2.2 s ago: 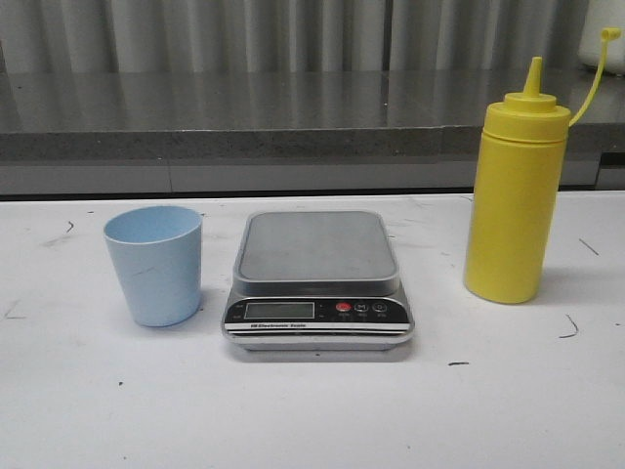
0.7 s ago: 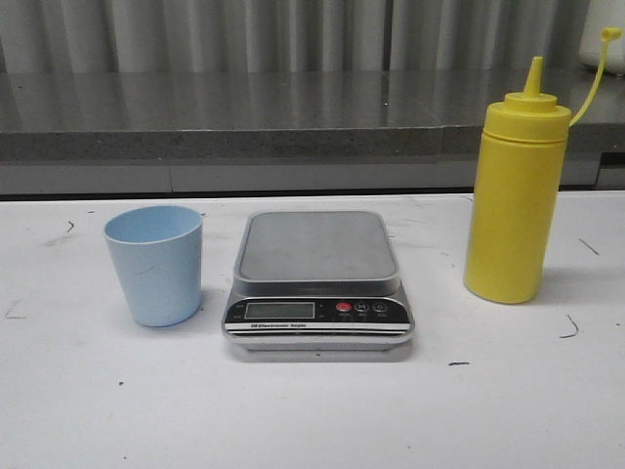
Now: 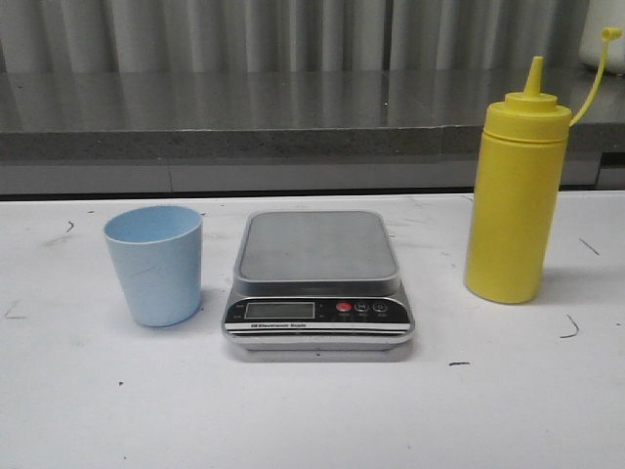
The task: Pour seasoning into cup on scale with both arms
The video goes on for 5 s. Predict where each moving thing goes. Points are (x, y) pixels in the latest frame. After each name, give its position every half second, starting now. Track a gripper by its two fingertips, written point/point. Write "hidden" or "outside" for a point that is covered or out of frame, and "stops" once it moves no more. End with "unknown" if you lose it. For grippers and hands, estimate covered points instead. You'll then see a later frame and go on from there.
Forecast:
light blue plastic cup: (155, 265) (155, 265) (155, 265) (155, 265) (160, 243) (208, 187) (288, 151) (303, 196) stops
robot's left gripper: outside outside (6, 132)/(64, 135) (93, 217)/(142, 224) (127, 240)/(136, 242) (176, 130)/(179, 130) (264, 137)/(266, 137) (271, 177)/(276, 177) (261, 133)/(295, 135) outside outside

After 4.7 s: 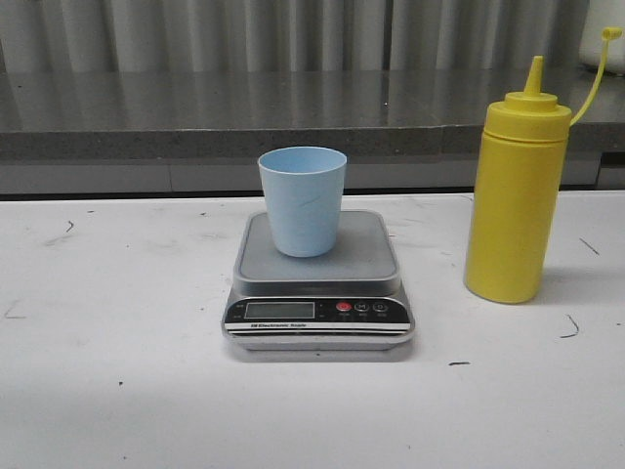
yellow squeeze bottle: (516, 193) (516, 193) (516, 193) (516, 193) (516, 193) (516, 193) (516, 193) (516, 193) (519, 166) (505, 101) (466, 69)
robot's right gripper: outside outside outside outside (623, 125)/outside (533, 217)/(608, 204) (491, 204)/(562, 192) (469, 189)/(535, 180) (474, 181)/(527, 175) (459, 116)/(505, 96) (445, 105)/(450, 53)

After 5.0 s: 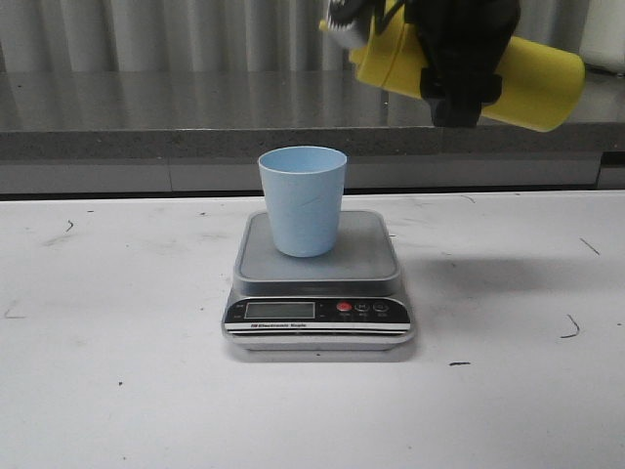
yellow squeeze bottle: (465, 69) (448, 51) (443, 50) (528, 21) (580, 66) (571, 125) (537, 160) (516, 183) stops
robot's right gripper: (445, 106)/(449, 54) (438, 86)/(418, 37) (434, 85)/(414, 35) (480, 58)/(520, 11) (523, 55)/(579, 37) (501, 144)/(544, 134) (478, 172)/(520, 163) (473, 177)/(525, 165) (518, 185)/(580, 175) (601, 214)/outside outside

